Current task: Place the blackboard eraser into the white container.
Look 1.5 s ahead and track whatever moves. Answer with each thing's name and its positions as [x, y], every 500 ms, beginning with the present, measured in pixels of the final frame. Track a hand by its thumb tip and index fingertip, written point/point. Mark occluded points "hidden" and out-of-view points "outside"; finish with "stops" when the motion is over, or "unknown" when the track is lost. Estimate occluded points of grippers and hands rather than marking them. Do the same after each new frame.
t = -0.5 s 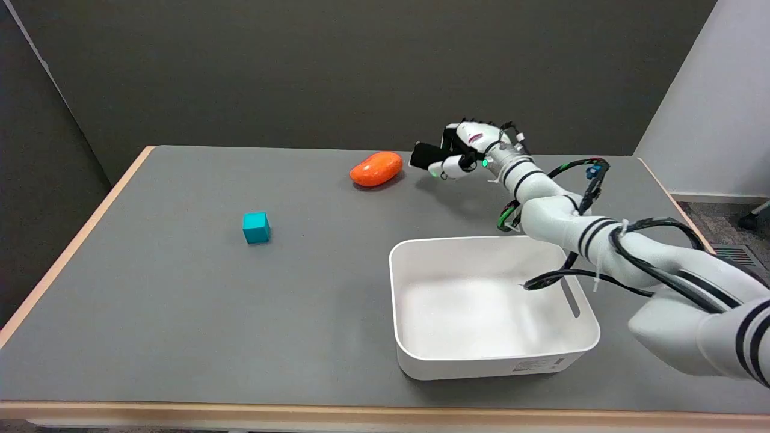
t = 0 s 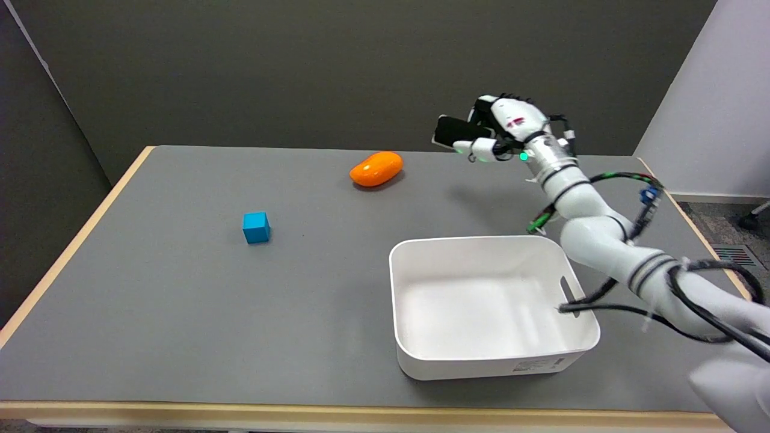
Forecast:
black blackboard eraser: [463, 133] [514, 123] [542, 150] [549, 197]
white five-fingered robot hand: [457, 146]/[470, 123] [505, 141]/[523, 113] [531, 172]/[553, 138] [537, 221]/[561, 184]

